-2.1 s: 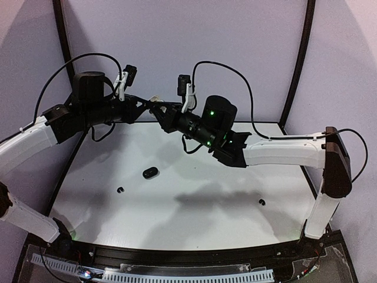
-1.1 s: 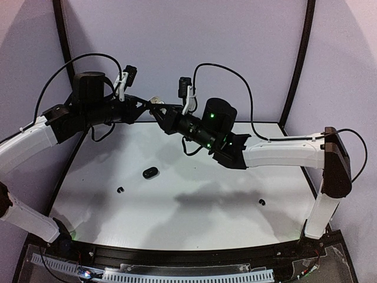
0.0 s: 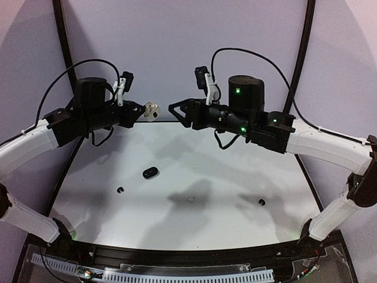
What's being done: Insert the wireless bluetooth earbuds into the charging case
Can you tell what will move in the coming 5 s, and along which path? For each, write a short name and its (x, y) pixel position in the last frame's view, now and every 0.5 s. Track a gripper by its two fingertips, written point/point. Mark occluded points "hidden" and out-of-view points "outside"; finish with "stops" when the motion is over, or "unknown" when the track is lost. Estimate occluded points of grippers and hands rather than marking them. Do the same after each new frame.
white charging case: (152, 111) (147, 140) (144, 147) stops
white earbud: (191, 199) (191, 199) (191, 199) (191, 199) hidden hidden (182, 204) hidden hidden (173, 202) hidden
left gripper: (147, 109)/(145, 107) (143, 139)/(140, 136) (140, 147)/(138, 145) stops
right gripper: (168, 109)/(170, 106) (184, 179)/(197, 180) (183, 193)/(196, 194) (183, 199)/(195, 199) (179, 207)/(187, 203) (178, 211)/(183, 205) (180, 207)/(184, 201) (174, 205)/(179, 201) (176, 207)/(178, 203) (174, 207)/(176, 204) (166, 208)/(166, 205)

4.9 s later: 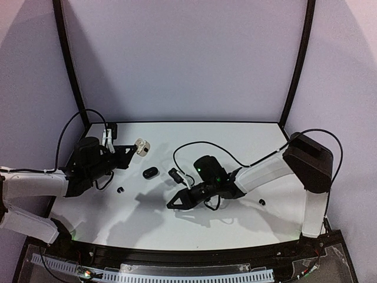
white charging case: (143, 147) (143, 147) (142, 147) (142, 147) (142, 147) (142, 147) (142, 147) (142, 147) (142, 147) (146, 148) (151, 149)
white earbud: hidden hidden (161, 208) hidden hidden hidden (164, 208) (164, 208) (164, 205) (165, 189) (165, 172)
left gripper: (138, 147)/(136, 145) (138, 147)/(136, 145) (138, 147)/(136, 145) (138, 147)/(135, 144) (138, 147)/(135, 144) (137, 147)/(135, 144) (137, 147)/(135, 144) (138, 147)/(135, 144) (138, 146)/(136, 144) (142, 147)/(140, 144) (147, 147)/(145, 144)
right gripper: (167, 208)/(167, 205) (161, 208)/(161, 205) (160, 207)/(163, 204) (155, 210)/(160, 206) (157, 213)/(162, 208) (162, 216)/(166, 210) (165, 216)/(169, 209) (166, 212)/(171, 205) (163, 210)/(167, 202) (164, 192)/(167, 186) (165, 174)/(167, 171)

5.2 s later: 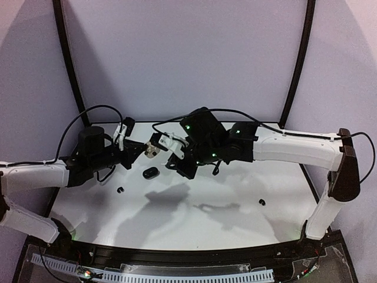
white charging case: (153, 150) (162, 153) (162, 153) (161, 171) (163, 181) (166, 190) (168, 194) (167, 191) (166, 191) (174, 192) (169, 185)
white earbud: (165, 165) (169, 162) (172, 162) (172, 168) (174, 180) (177, 192) (174, 194) (172, 193) (172, 190) (182, 195) (192, 223)
left gripper: (148, 147)/(147, 144) (159, 150)/(157, 146) (160, 150)/(158, 146) (159, 167)/(156, 164) (161, 178)/(159, 175) (163, 188)/(162, 185) (165, 193)/(163, 190) (164, 190)/(163, 186) (164, 189)/(162, 185) (172, 188)/(169, 185) (166, 182)/(164, 179)
right gripper: (166, 167)/(167, 164) (169, 164)/(170, 161) (173, 165)/(174, 162) (172, 170)/(173, 168) (175, 182)/(176, 180) (178, 194)/(179, 191) (175, 196)/(176, 194) (173, 195)/(174, 193) (173, 192)/(174, 189) (183, 197)/(183, 195) (193, 224)/(194, 222)

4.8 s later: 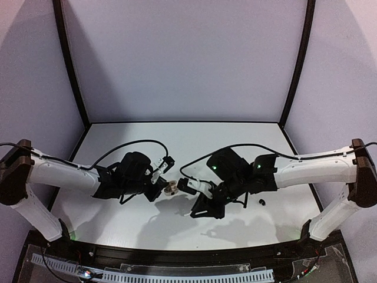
white charging case: (171, 188) (167, 182) (165, 179) (164, 180) (163, 178) (162, 176) (160, 175) stops
white earbud: (189, 214) (195, 233) (199, 243) (199, 239) hidden hidden hidden hidden (199, 228) hidden hidden
left gripper: (168, 185)/(166, 182) (164, 179)/(162, 175) (162, 176)/(160, 172) (161, 177)/(160, 173) (160, 176)/(159, 172) (159, 173)/(157, 170) (157, 172)/(155, 169) stops
right gripper: (190, 216)/(191, 213) (195, 233)/(197, 231) (198, 243)/(201, 242) (196, 237)/(199, 236) (195, 238)/(199, 237) (195, 248)/(201, 244) (190, 248)/(196, 245) (191, 234)/(195, 232) (191, 218)/(194, 216) (193, 226)/(199, 224) (196, 240)/(204, 238)

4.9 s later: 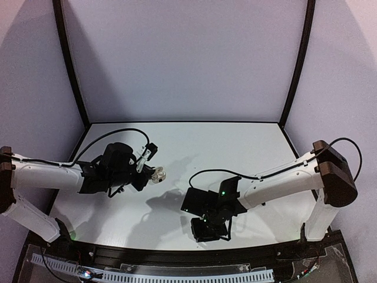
white charging case: (158, 175) (158, 175) (158, 175) (158, 175) (158, 174) (159, 169) (165, 155) (172, 151) stops
white earbud: hidden hidden hidden (200, 222) hidden (196, 217) (185, 191) (173, 160) (170, 158) stops
left gripper: (155, 172)/(153, 169) (155, 172)/(153, 169) (155, 172)/(153, 169) (155, 172)/(153, 169) (155, 171)/(153, 168) (156, 166)/(154, 163) (161, 153)/(159, 149) (167, 149)/(165, 145) stops
right gripper: (196, 241)/(205, 239) (197, 233)/(203, 232) (201, 230)/(206, 227) (203, 229)/(207, 225) (200, 229)/(204, 226) (197, 221)/(199, 219) (186, 194)/(186, 191) (173, 164)/(173, 161) (170, 161)/(170, 158) stops

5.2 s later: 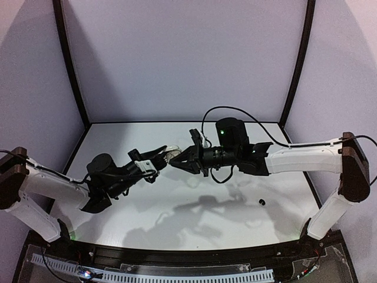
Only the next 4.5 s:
white charging case: (173, 153) (174, 155) (175, 158) (162, 143) (148, 148) (133, 153) (121, 157) (121, 157) (122, 156) (141, 156)
white earbud: (168, 159) (162, 174) (149, 204) (135, 218) (135, 218) (135, 218) (135, 218) (135, 218) (136, 216) (163, 184)
left gripper: (168, 152)/(167, 146) (169, 154)/(168, 148) (170, 157)/(169, 151) (161, 141)/(159, 137) (147, 146)/(145, 143) (132, 151)/(130, 148) (120, 156)/(117, 153) (120, 156)/(117, 153) (121, 155)/(118, 152) (139, 153)/(136, 150)
right gripper: (168, 163)/(169, 160) (172, 164)/(172, 160) (178, 164)/(179, 158) (178, 165)/(179, 161) (163, 183)/(165, 179) (147, 202)/(150, 197) (133, 218)/(138, 213) (133, 220)/(136, 215) (137, 219)/(138, 216) (164, 185)/(165, 183)

